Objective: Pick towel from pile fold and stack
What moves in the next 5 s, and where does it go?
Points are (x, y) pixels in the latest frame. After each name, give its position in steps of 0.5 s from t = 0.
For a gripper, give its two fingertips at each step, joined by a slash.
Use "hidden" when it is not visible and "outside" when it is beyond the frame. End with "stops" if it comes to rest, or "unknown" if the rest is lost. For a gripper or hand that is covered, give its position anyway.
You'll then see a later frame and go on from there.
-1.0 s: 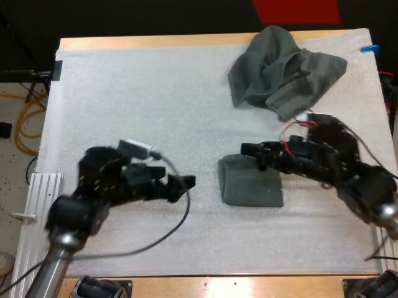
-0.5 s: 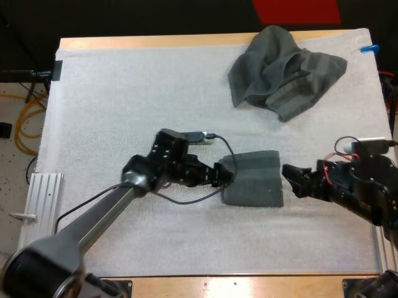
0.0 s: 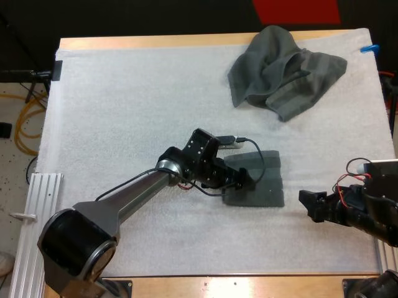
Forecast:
folded dark gray towel: (252, 179) (256, 179) (215, 173) (118, 164) (112, 165) (105, 166) stops
robot's left gripper: (233, 186)/(260, 182) (249, 188)/(252, 187) (203, 171)/(203, 171) (103, 164)/(104, 164) (78, 164)/(95, 160) (49, 135)/(95, 127) (73, 125)/(124, 127) (53, 130)/(109, 131) (31, 182)/(93, 182) (44, 230)/(101, 231) (48, 235)/(101, 227)
robot's right gripper: (301, 198)/(334, 183) (304, 195)/(339, 181) (306, 193)/(342, 180) (305, 187)/(341, 174) (305, 187)/(341, 174) (305, 186)/(340, 173) (308, 147)/(345, 136) (382, 142)/outside (393, 169)/outside (389, 203)/outside (382, 201)/outside

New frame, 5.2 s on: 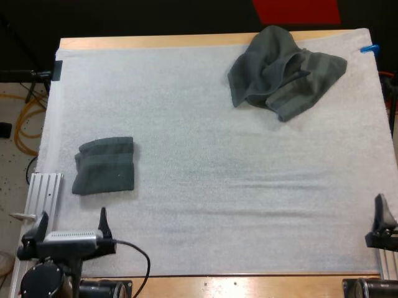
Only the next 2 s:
robot's left gripper: (48, 219)/(100, 211) (60, 214)/(110, 208) (61, 213)/(111, 208) (54, 216)/(104, 206) (60, 213)/(110, 207)
robot's right gripper: (378, 201)/outside (357, 212)/outside (356, 212)/outside (346, 217)/(387, 203) (346, 217)/(387, 203)

